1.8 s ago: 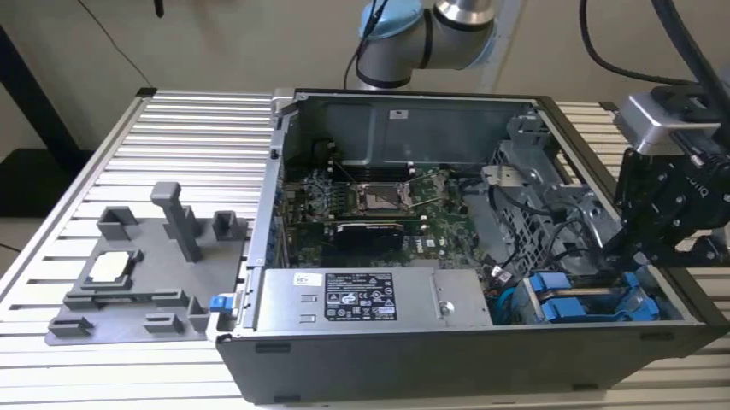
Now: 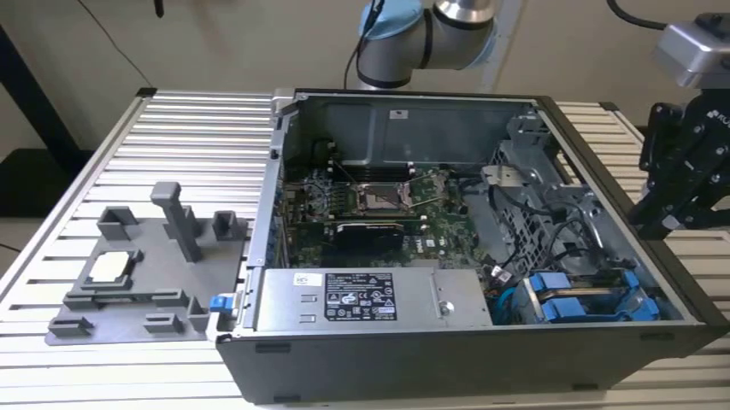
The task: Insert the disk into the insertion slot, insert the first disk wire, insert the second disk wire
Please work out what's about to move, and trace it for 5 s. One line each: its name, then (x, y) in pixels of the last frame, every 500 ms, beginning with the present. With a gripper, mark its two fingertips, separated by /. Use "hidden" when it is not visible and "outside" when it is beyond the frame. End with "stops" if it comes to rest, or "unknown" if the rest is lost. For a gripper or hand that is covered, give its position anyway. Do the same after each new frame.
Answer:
gripper: (639, 220)/(649, 234) (627, 204)/(636, 217) (616, 191)/(625, 203) (606, 189)/(614, 201) (590, 190)/(598, 202) (579, 191)/(587, 203) (574, 195)/(582, 207) (565, 198)/(574, 210) (559, 202)/(567, 213) (556, 205)/(565, 217) (553, 209)/(562, 220)

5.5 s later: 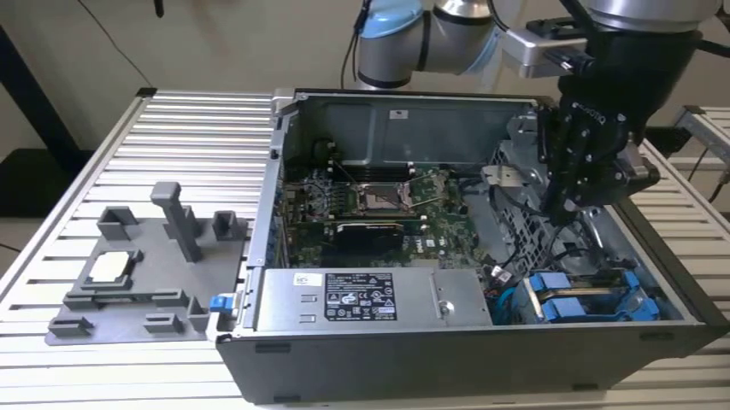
black disk cable: (519, 205) (519, 205) (519, 205) (519, 205) (518, 204) (517, 202) (517, 202) (520, 204) (523, 206) (527, 206) (534, 205)
gripper: (551, 212)/(560, 223) (551, 212)/(560, 222) (547, 212)/(556, 223) (550, 212)/(558, 223) (552, 216)/(556, 221) (552, 216)/(556, 221) (553, 218)/(556, 222) (561, 228)/(564, 232) (570, 239)/(573, 243) (579, 247)/(583, 252) (590, 254)/(594, 259)

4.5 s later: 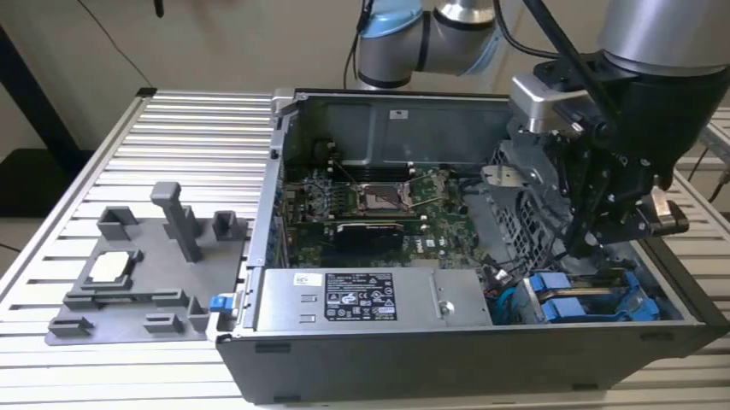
gripper: (579, 247)/(583, 252) (590, 254)/(594, 259) (603, 260)/(607, 265) (605, 261)/(610, 266) (600, 252)/(603, 257) (593, 241)/(596, 246) (590, 244)/(593, 249) (589, 247)/(592, 253) (595, 252)/(598, 257) (598, 257)/(601, 263) (598, 258)/(601, 264)

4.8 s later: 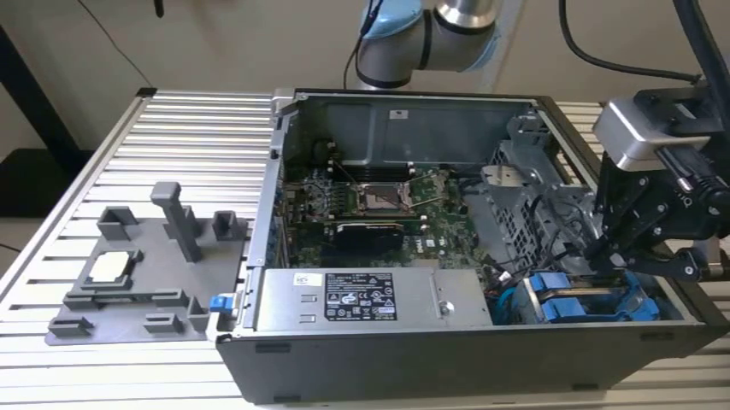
gripper: (598, 258)/(601, 264) (597, 259)/(600, 264) (594, 260)/(597, 265) (591, 259)/(594, 265) (591, 259)/(594, 264) (589, 262)/(592, 268) (588, 265)/(591, 270) (588, 266)/(591, 272) (587, 268)/(590, 273) stops

